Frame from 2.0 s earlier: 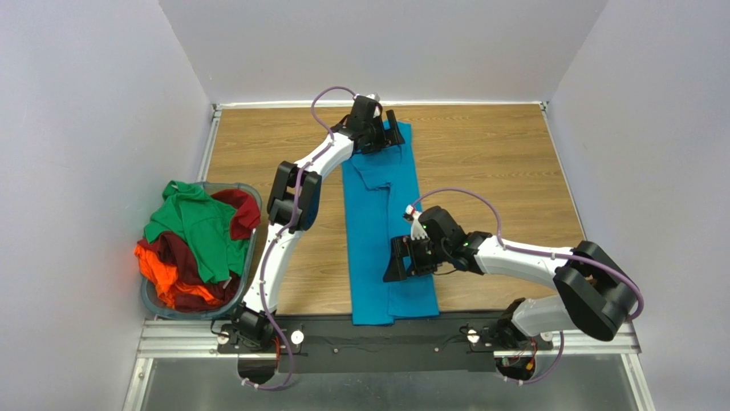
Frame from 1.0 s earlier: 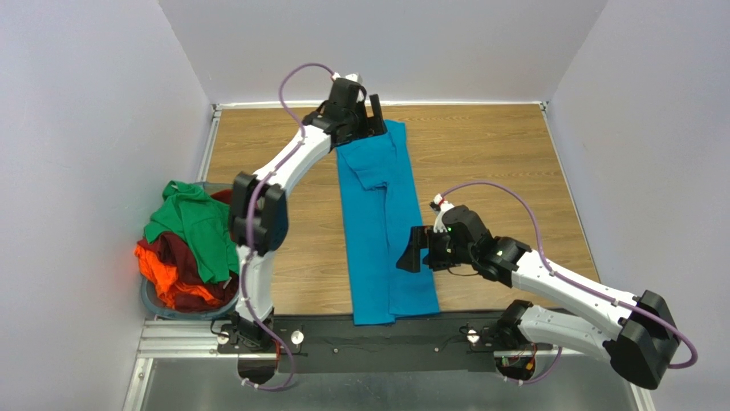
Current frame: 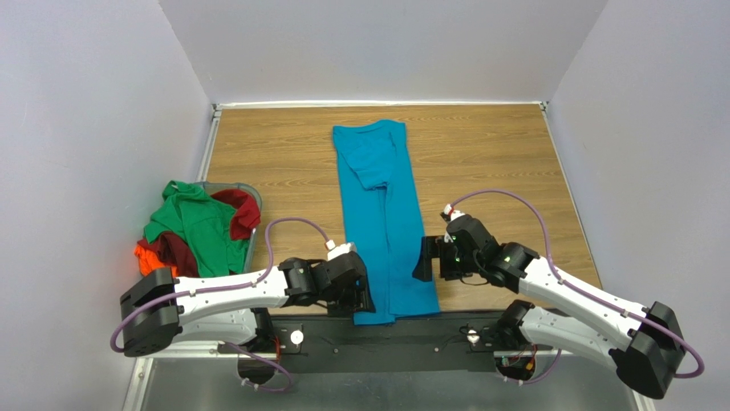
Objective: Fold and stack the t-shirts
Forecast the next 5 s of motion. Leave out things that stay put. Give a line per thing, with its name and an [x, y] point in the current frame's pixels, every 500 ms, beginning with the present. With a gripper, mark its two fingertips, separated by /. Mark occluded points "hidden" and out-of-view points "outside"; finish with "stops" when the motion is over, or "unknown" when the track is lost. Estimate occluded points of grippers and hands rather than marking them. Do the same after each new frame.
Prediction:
blue t-shirt: [383, 221] [383, 221] [383, 221] [383, 221] [383, 221] [383, 220] [382, 214] [381, 206] [380, 200] [380, 193] [379, 190]
left gripper: [373, 311]/[357, 311] [362, 326]/[351, 324] [362, 325]/[355, 324] [363, 320]/[358, 320] [363, 320]/[358, 320] [362, 315]/[357, 315] [364, 288]/[360, 290] [363, 264]/[359, 267] [360, 238]/[355, 241] [357, 216]/[352, 218] [354, 206]/[350, 209]
right gripper: [414, 276]/[440, 277] [414, 279]/[440, 280] [413, 290]/[440, 288] [420, 306]/[445, 304] [429, 315]/[442, 313] [433, 310]/[438, 310] [426, 289]/[431, 289] [415, 263]/[420, 264] [409, 235]/[414, 237] [407, 212]/[411, 215] [405, 201]/[410, 202]

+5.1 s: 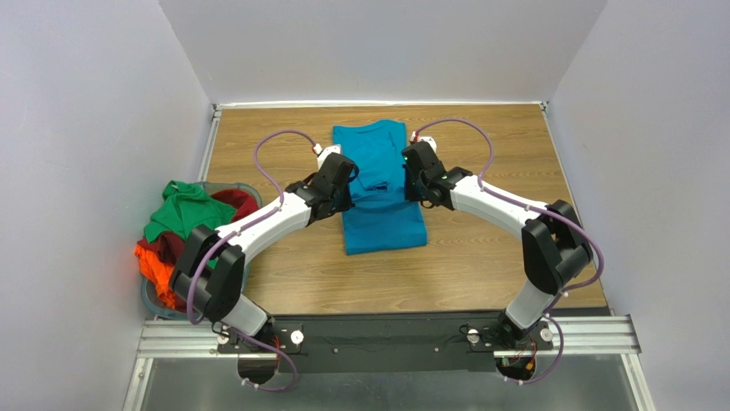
left gripper: [354, 204]/[349, 207] [354, 198]/[347, 201] [352, 187]/[340, 191] [344, 184]/[330, 190] [338, 211]/[323, 219] [345, 223]/[334, 227] [349, 235]/[341, 239] [351, 247]/[346, 250] stops
right gripper: [405, 199]/[409, 200] [404, 197]/[411, 198] [403, 202]/[418, 203] [413, 219]/[430, 219] [422, 234]/[440, 236] [422, 237]/[440, 238] [423, 239]/[440, 240] [421, 240]/[438, 241] [417, 241]/[432, 243] [413, 242]/[425, 243] [418, 243]/[422, 244]

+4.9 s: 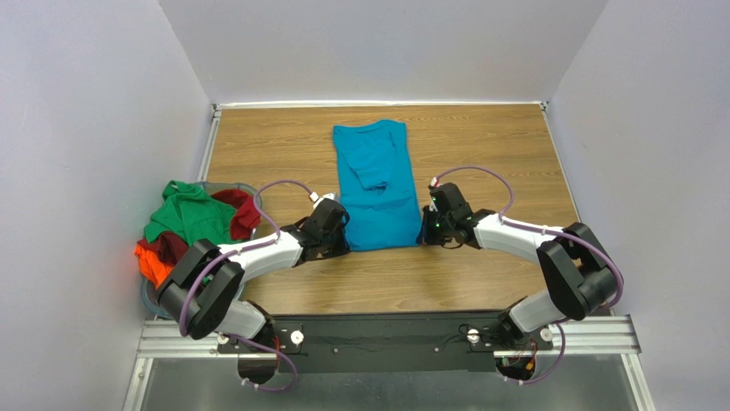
blue t-shirt: [379, 188] [381, 204] [384, 223] [384, 224] [383, 218] [383, 215] [383, 210] [383, 204] stops
left gripper: [349, 247]/[346, 249] [346, 264]/[342, 267] [343, 258]/[341, 261] [350, 232]/[347, 235] [346, 196]/[343, 200] [344, 182]/[342, 186] [349, 169]/[346, 173] [352, 161]/[349, 164] [352, 156]/[344, 156] [339, 138]/[323, 146] [308, 174]/[292, 186]
right gripper: [417, 241]/[422, 242] [419, 257]/[423, 258] [422, 263]/[425, 265] [424, 240]/[428, 242] [423, 216]/[427, 218] [424, 199]/[428, 202] [424, 187]/[428, 189] [423, 179]/[428, 182] [417, 177]/[432, 182] [416, 175]/[440, 183] [415, 196]/[438, 205]

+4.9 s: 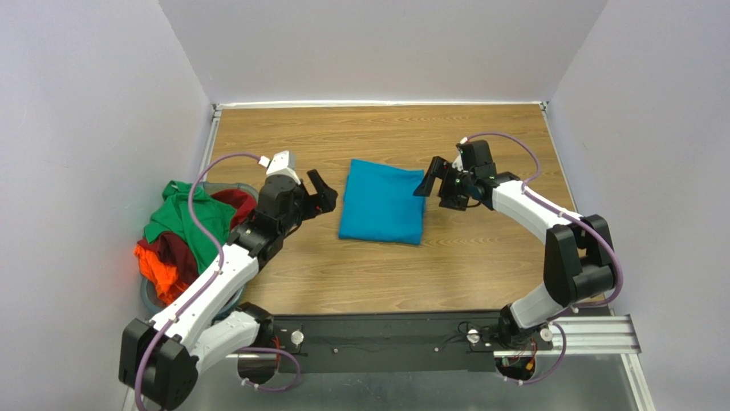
blue t-shirt: [383, 203] [383, 203] [386, 201] [398, 197] [437, 175] [478, 148] [506, 133] [515, 131] [509, 130] stops
left gripper: [311, 171]/[295, 183] [300, 183]/[284, 194] [300, 182]/[284, 194] [299, 182]/[283, 193] [298, 182]/[282, 194] [295, 168]/[279, 179] [297, 154]/[281, 165] [305, 147]/[288, 157] [305, 144]/[288, 154] [304, 148]/[287, 158] [294, 166]/[278, 179]
right gripper: [415, 193]/[440, 202] [413, 205]/[430, 212] [418, 201]/[424, 204] [430, 192]/[434, 195] [460, 163]/[463, 166] [494, 142]/[497, 144] [520, 133]/[523, 135] [530, 133]/[538, 135] [525, 128]/[544, 132] [514, 132]/[534, 139] [480, 176]/[500, 186]

